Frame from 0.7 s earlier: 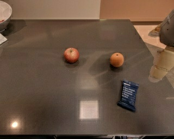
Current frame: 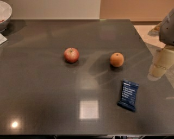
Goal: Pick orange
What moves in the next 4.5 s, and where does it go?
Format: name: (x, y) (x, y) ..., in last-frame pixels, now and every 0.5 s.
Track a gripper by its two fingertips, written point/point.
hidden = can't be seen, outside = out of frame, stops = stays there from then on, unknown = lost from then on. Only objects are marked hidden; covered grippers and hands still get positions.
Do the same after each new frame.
orange: (117, 60) (117, 60) (117, 60) (117, 60) (117, 60) (117, 60) (117, 60) (118, 57) (121, 50) (123, 42)
robot gripper: (151, 78)/(149, 34) (144, 75)/(143, 35) (136, 71)/(138, 37) (128, 70)/(129, 40) (121, 72)/(122, 45) (117, 73)/(118, 48) (116, 69)/(116, 53) (117, 64)/(116, 53) (120, 57)/(118, 45) (122, 50)/(119, 37)

